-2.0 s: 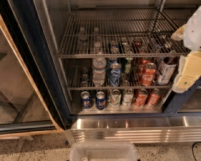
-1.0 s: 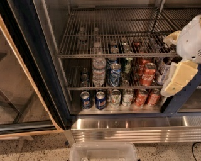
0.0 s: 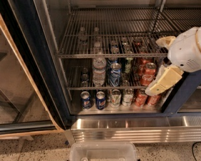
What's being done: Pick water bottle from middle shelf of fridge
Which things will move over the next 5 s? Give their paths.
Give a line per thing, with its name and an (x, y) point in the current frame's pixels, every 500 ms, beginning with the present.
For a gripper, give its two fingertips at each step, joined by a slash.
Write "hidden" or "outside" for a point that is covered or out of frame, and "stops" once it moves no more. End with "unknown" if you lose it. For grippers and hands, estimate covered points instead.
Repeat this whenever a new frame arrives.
robot gripper with yellow fingers: (147, 92)/(157, 42) (135, 89)/(150, 42) (119, 84)/(138, 42) (115, 81)/(136, 38) (110, 86)/(133, 46) (107, 92)/(134, 57) (110, 94)/(142, 68) (109, 94)/(141, 67) (99, 94)/(127, 64) (84, 93)/(110, 62) (70, 93)/(96, 61)

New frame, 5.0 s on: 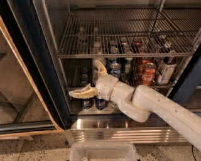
robot gripper with yellow fingers: (70, 93)/(96, 61) (67, 95)/(95, 64) (60, 98)/(90, 70) (53, 96)/(85, 70) (47, 97)/(79, 72) (18, 119)/(60, 84) (1, 131)/(50, 91) (1, 133)/(51, 91) (0, 140)/(54, 93) (0, 145)/(56, 95) (0, 149)/(58, 98)

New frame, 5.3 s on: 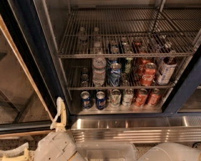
robot gripper with yellow fingers: (0, 153)/(59, 99) (0, 155)/(59, 100) (4, 136)/(68, 90) (15, 109)/(81, 77) (21, 102)/(84, 74) (22, 99)/(83, 73) (28, 95)/(84, 74) (33, 93)/(85, 76) (40, 92)/(89, 79) (45, 88)/(84, 79) (45, 88)/(85, 79)

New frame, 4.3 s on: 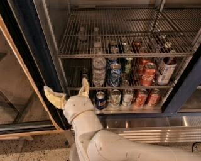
robot gripper with yellow fingers: (45, 87)/(84, 79) (45, 88)/(85, 79) (41, 92)/(90, 80) (53, 83)/(90, 76) (61, 77)/(92, 73) (63, 74)/(92, 71) (63, 73)/(91, 69) (63, 72)/(89, 68) (65, 71)/(88, 68) (63, 70)/(90, 67) (64, 68)/(90, 64)

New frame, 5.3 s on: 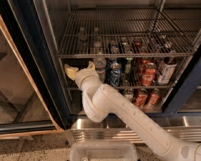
robot gripper with yellow fingers: (66, 65)/(90, 62) (63, 64)/(88, 60) (62, 62)/(87, 59) (61, 62)/(87, 58) (60, 61)/(86, 57) (61, 61)/(83, 57) (62, 59)/(81, 55) (63, 57)/(82, 53) (65, 56)/(82, 51) (66, 55)/(81, 52) (65, 57)/(80, 54)

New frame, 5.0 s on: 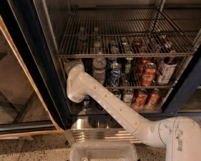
robot gripper with yellow fingers: (65, 57)/(80, 54) (65, 57)/(80, 54) (65, 57)/(79, 54) (66, 55)/(78, 53) (67, 53)/(79, 51) (69, 51)/(79, 50) (70, 49)/(79, 48) (69, 50)/(82, 48) stops

